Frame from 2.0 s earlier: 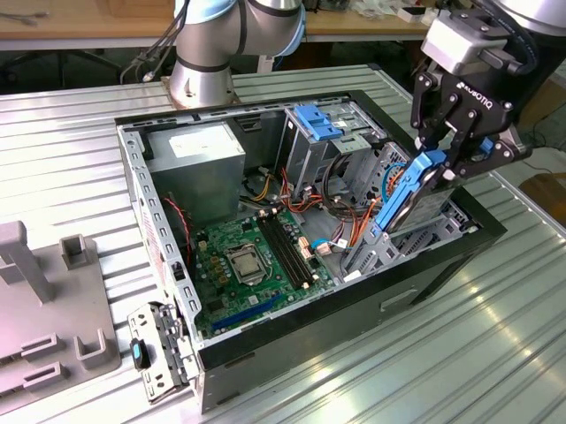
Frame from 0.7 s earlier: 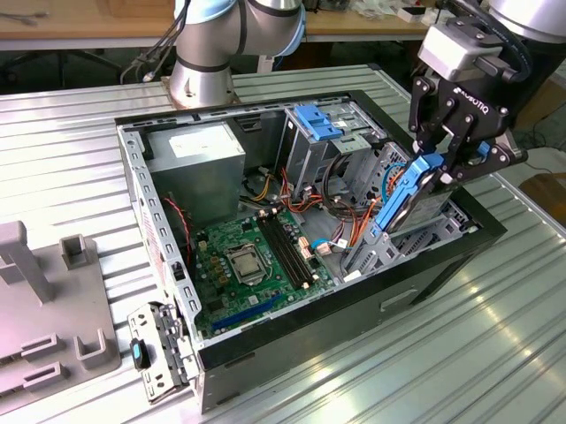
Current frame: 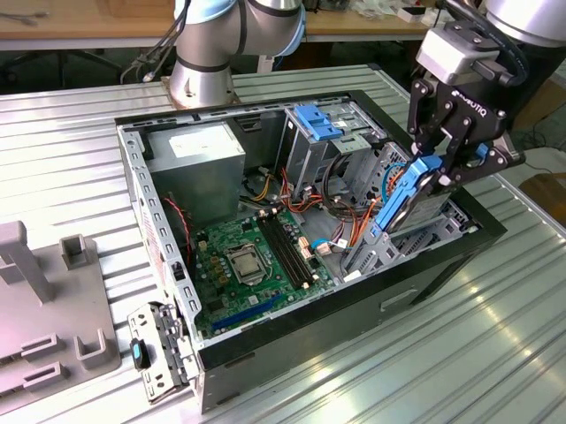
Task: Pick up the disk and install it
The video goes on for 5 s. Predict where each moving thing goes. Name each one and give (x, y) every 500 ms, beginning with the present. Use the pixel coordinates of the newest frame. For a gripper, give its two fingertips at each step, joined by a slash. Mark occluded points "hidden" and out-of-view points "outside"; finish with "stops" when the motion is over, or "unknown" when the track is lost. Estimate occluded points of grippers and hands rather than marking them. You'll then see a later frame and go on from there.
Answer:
hard drive in blue caddy: (418, 200) (418, 201) (417, 202) (416, 203) (413, 207) (411, 210) (409, 213) (408, 214) (407, 214) (406, 216) (404, 218)
gripper: (419, 170)/(433, 186) (418, 172)/(433, 188) (417, 173)/(432, 189) (416, 174)/(431, 190) (413, 180)/(427, 195) (410, 184)/(423, 200) (409, 185)/(423, 201) (409, 186)/(422, 201) (408, 186)/(422, 202) stops

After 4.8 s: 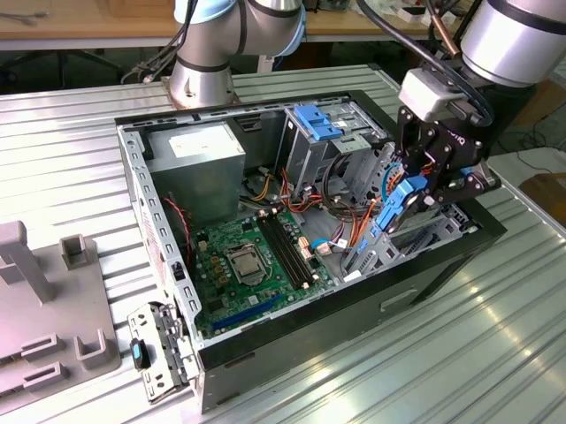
hard drive in blue caddy: (405, 217) (403, 219) (402, 221) (400, 223) (399, 225) (397, 228) (395, 231) (392, 234) (390, 237) stops
gripper: (407, 189)/(420, 204) (406, 191)/(419, 206) (404, 193)/(417, 209) (402, 195)/(415, 211) (401, 198)/(413, 214) (399, 201)/(411, 216) (398, 203)/(410, 219) (396, 205)/(409, 221) (395, 203)/(410, 223) (398, 204)/(411, 220) (411, 210)/(412, 210)

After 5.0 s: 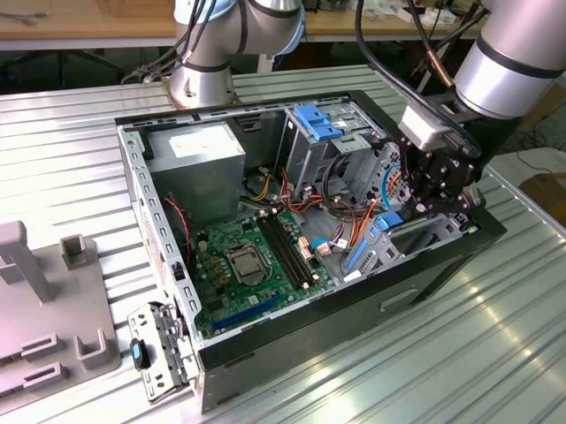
gripper: (411, 210)/(412, 210) (415, 211)/(415, 211) (413, 213)/(414, 213) (414, 211)/(415, 212) (416, 209)/(416, 210) (416, 209)/(416, 210) (416, 209)/(416, 210) (419, 205)/(419, 205) (419, 204)/(419, 204) (419, 203)/(419, 203) (424, 196)/(425, 197)

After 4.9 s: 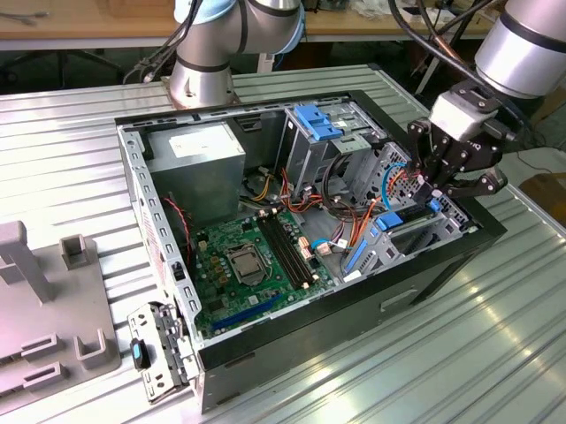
gripper: (423, 197)/(424, 197) (426, 195)/(426, 195) (431, 193)/(431, 193) (436, 188)/(436, 188) (433, 181)/(434, 182) (428, 174)/(428, 174) (427, 173)/(427, 173) (428, 171)/(428, 171) (423, 165)/(423, 165) stops

